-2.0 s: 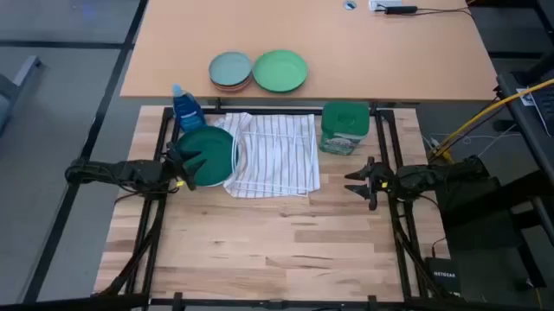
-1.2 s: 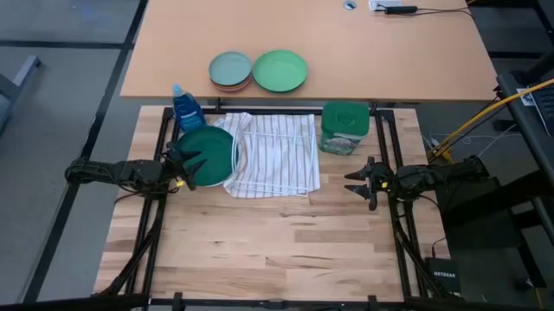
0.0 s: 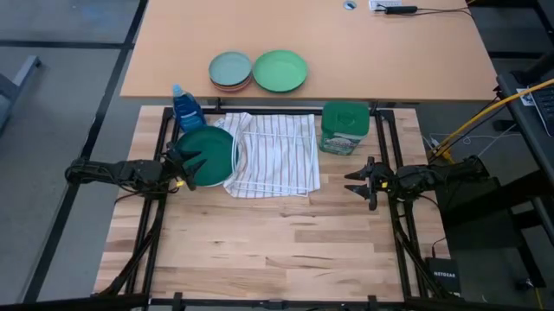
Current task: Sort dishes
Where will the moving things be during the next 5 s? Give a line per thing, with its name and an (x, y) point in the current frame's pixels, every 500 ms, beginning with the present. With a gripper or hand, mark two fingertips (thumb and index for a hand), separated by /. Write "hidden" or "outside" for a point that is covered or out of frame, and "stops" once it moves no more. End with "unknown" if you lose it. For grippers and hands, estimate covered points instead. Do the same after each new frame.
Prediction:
robot's left gripper: (202, 153)/(207, 159) (202, 153)/(207, 159) (202, 153)/(207, 159) (202, 152)/(207, 159) (203, 150)/(207, 155) (219, 178)/(220, 184) (224, 184)/(224, 192) (221, 181)/(222, 188) (211, 180)/(214, 188) (212, 183)/(212, 185) (216, 182)/(216, 182)

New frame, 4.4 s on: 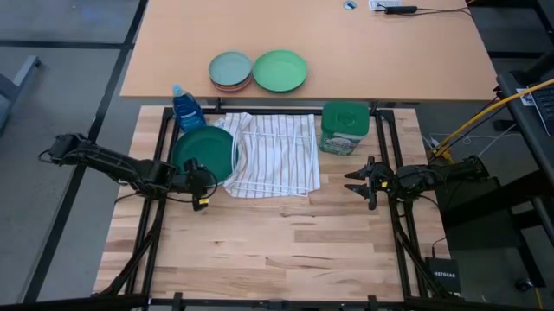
dark green plate: (205, 155) (203, 154) (201, 152) (201, 143) (219, 131) (252, 129) (293, 135) (298, 138) (300, 148) (300, 155) (304, 155)
robot's left gripper: (211, 182)/(213, 186) (215, 183)/(215, 184) (209, 174)/(209, 175) (207, 155)/(207, 155) (210, 133)/(210, 133) (250, 140)/(250, 140) (276, 151)/(276, 151) (289, 148)/(289, 148) (297, 152)/(297, 152) (296, 154)/(297, 155) (298, 159)/(301, 163)

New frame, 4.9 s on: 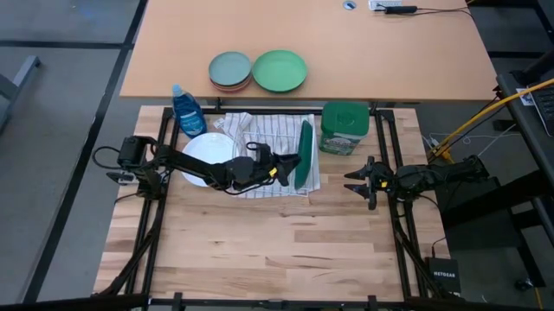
robot's left gripper: (297, 157)/(300, 160) (301, 164)/(303, 169) (286, 165)/(288, 172) (233, 195)/(235, 203) (217, 189)/(220, 196) (208, 183)/(212, 189) (206, 179)/(210, 185) (208, 178)/(212, 184) (213, 174)/(216, 180) (214, 178)/(215, 180) (218, 180)/(219, 181)

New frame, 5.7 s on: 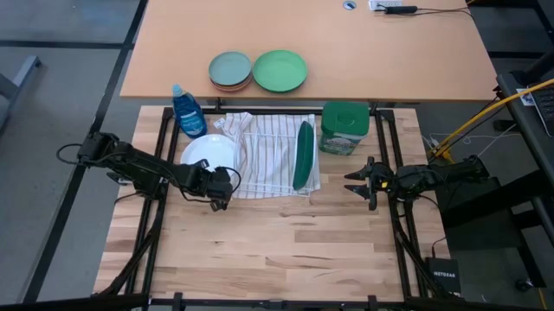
white plate: (209, 160) (206, 164) (203, 168) (203, 168) (204, 166) (205, 164) (209, 161) (216, 156) (229, 150) (258, 147) (275, 147)
human hand: outside outside outside outside outside outside outside outside (413, 6)/(413, 12) (402, 6)/(403, 13) outside
robot's left gripper: (218, 186)/(218, 187) (218, 188)/(218, 189) (215, 185)/(216, 186) (220, 181)/(220, 181) (219, 177)/(219, 178) (214, 171)/(214, 171) (203, 163)/(204, 163) (209, 153)/(209, 153) (213, 147)/(213, 147) (247, 147)/(247, 147) (271, 150)/(271, 150)

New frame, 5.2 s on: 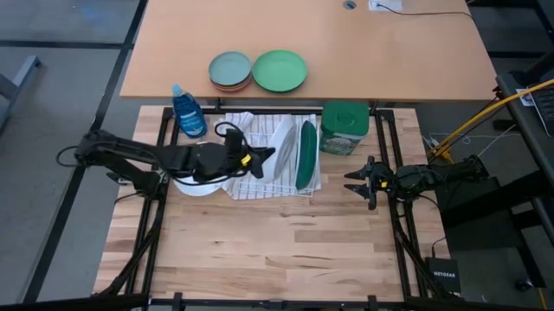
white plate: (279, 149) (282, 151) (286, 154) stops
robot's left gripper: (273, 148)/(273, 148) (282, 146)/(282, 146) (285, 149)/(285, 149) (284, 147)/(287, 148) (284, 147)/(287, 149) (281, 145)/(285, 147) (245, 187)/(247, 191) (218, 201)/(221, 205) (206, 198)/(209, 202) (206, 195)/(208, 199) (201, 192)/(203, 195)

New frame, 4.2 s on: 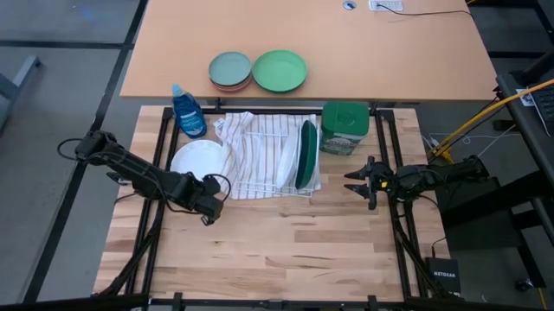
robot's left gripper: (205, 197)/(208, 201) (205, 195)/(208, 199) (208, 193)/(210, 196) (235, 199)/(237, 203) (231, 198)/(233, 201) (210, 185)/(221, 195) (203, 183)/(215, 194) (202, 184)/(214, 194) (205, 185)/(213, 192) (208, 189)/(209, 190) (210, 192)/(210, 192)

